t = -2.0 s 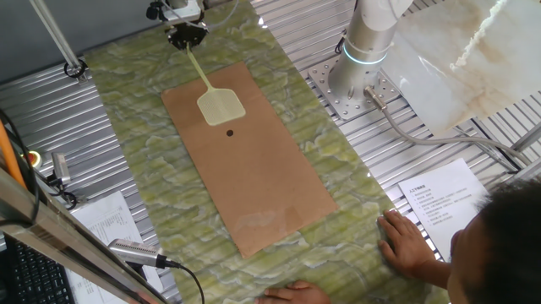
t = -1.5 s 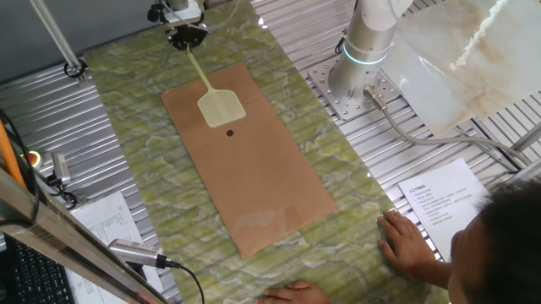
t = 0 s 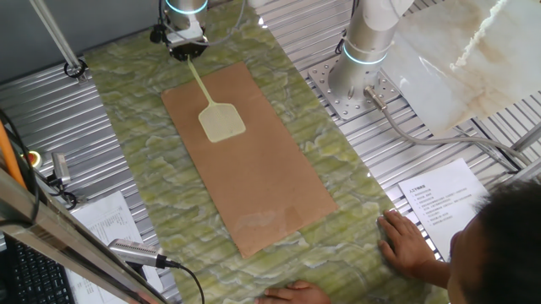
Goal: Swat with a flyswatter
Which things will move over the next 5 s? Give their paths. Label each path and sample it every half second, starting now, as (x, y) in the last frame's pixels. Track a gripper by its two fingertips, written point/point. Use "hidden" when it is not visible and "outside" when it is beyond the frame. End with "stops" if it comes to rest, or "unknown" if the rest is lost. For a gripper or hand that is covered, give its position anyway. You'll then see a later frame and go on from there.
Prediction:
pale green flyswatter: (211, 100) (212, 104) (216, 110) (219, 106) (218, 105) (215, 104) (212, 103) (213, 104) (214, 100) (212, 98) (207, 97)

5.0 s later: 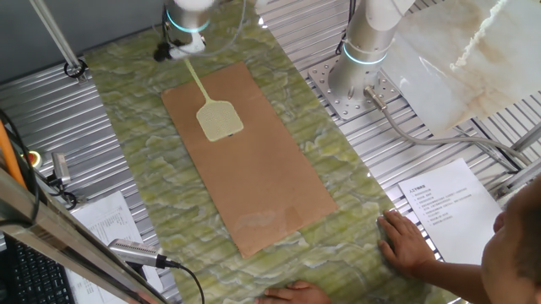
pale green flyswatter: (207, 97) (205, 92) (210, 93) (215, 92) (217, 99) (218, 109) stops
gripper: (185, 58)/(182, 59) (190, 54)/(187, 55) (191, 55)/(188, 56) (192, 56)/(189, 57) (192, 55)/(186, 57) (194, 53)/(188, 54) (193, 53)/(193, 53) (198, 51)/(198, 51) stops

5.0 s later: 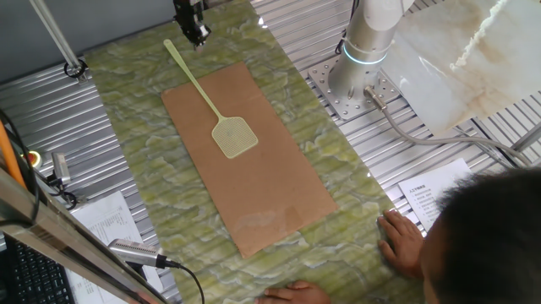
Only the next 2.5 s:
gripper: (199, 52)/(199, 52) (184, 64)/(184, 64) (188, 78)/(188, 78) (182, 88)/(182, 88) (185, 95)/(185, 95) (186, 95)/(186, 95)

